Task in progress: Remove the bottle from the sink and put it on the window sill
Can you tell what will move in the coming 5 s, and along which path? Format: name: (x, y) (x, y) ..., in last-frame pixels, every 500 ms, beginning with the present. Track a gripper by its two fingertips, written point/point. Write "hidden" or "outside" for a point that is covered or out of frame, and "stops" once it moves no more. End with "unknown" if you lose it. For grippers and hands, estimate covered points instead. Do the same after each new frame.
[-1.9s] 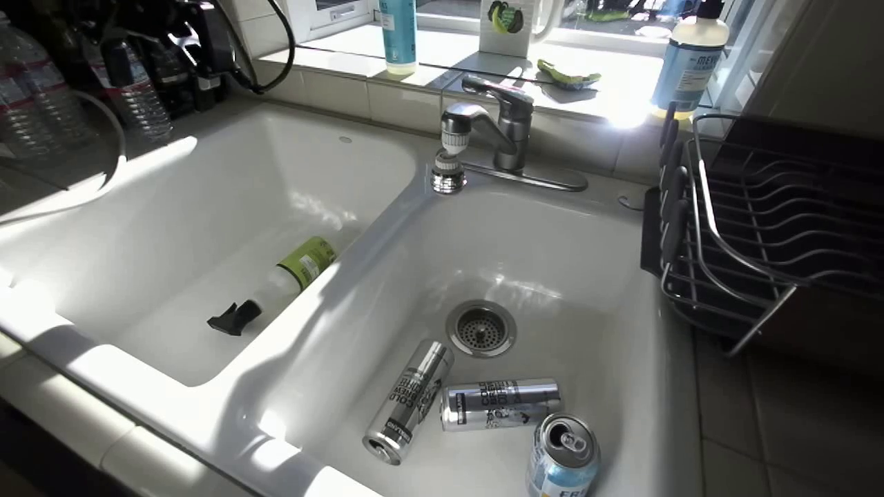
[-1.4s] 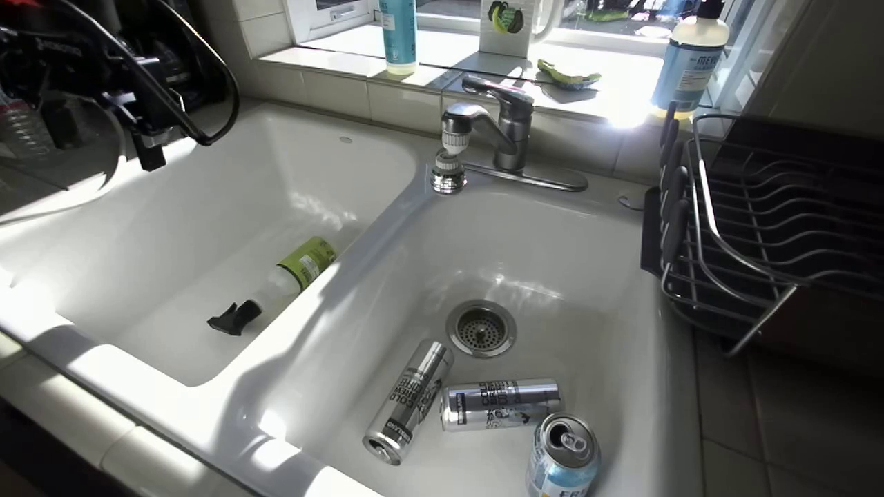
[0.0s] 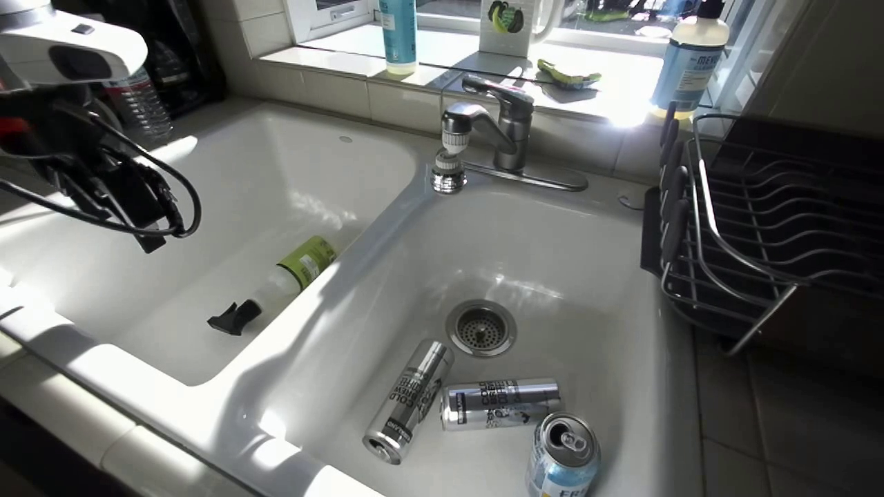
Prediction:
spray bottle with green label: (280, 283) (280, 283) (280, 283) (280, 283) (280, 283) (281, 280) (287, 266) (287, 262) (289, 255) (292, 246) (296, 241)
gripper: (158, 245)/(109, 222) (176, 267)/(145, 243) (181, 269)/(150, 246) (209, 275)/(176, 255) (237, 288)/(202, 272) (275, 292)/(243, 277) (282, 282)/(265, 272) (282, 277)/(268, 269) (282, 268)/(270, 259) (284, 253)/(276, 244) (286, 253)/(277, 244)

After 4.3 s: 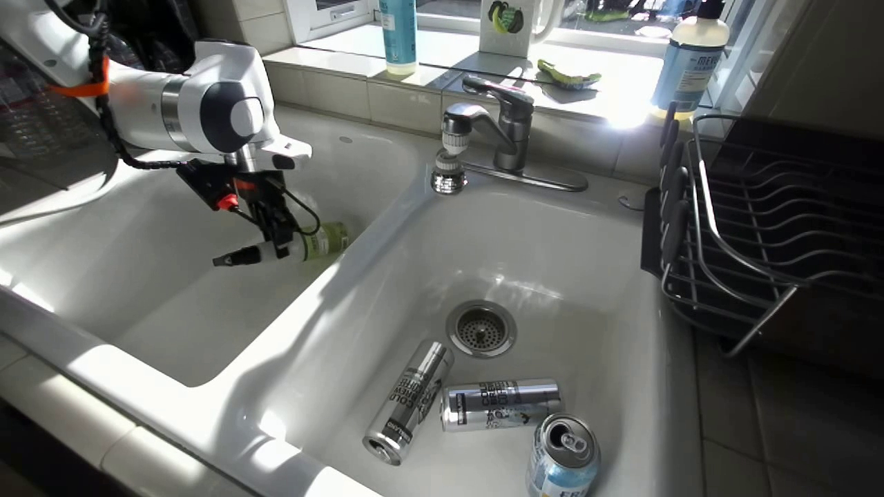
spray bottle with green label: (291, 247) (293, 245) (299, 237) (303, 230) (299, 225) (296, 204) (295, 166) (293, 145) (292, 136) (281, 109) (267, 75)
gripper: (284, 257)/(274, 248) (286, 253)/(278, 243) (290, 250)/(282, 241) (296, 230)/(292, 222) (293, 215)/(292, 209) (291, 199)/(291, 193) (290, 154)/(290, 147) (287, 125)/(288, 118) (288, 129)/(288, 121) (266, 80)/(266, 74) (253, 44)/(259, 40)

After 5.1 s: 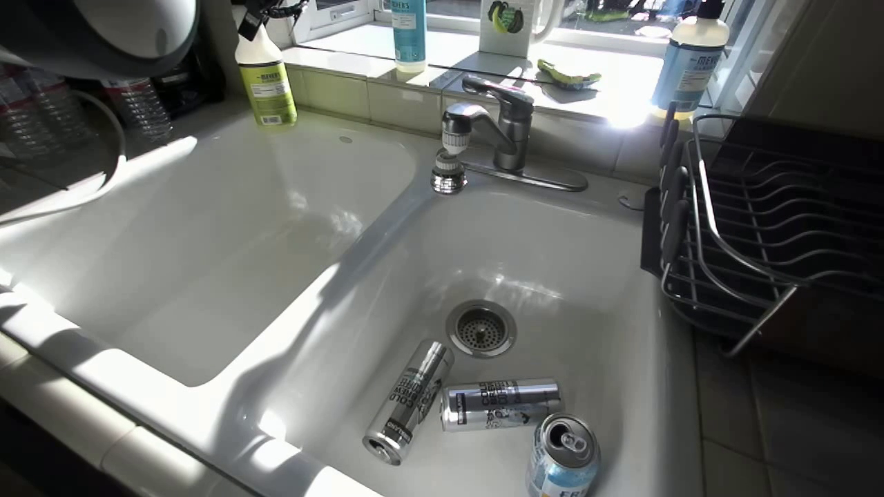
spray bottle with green label: (264, 66) (268, 63) (271, 60) (270, 48) (275, 27) (279, 23) (278, 22) (283, 18) (289, 15) stops
gripper: (248, 41)/(255, 38) (256, 41)/(263, 37) (259, 31)/(269, 27) (249, 13)/(264, 11) outside outside outside outside outside outside outside

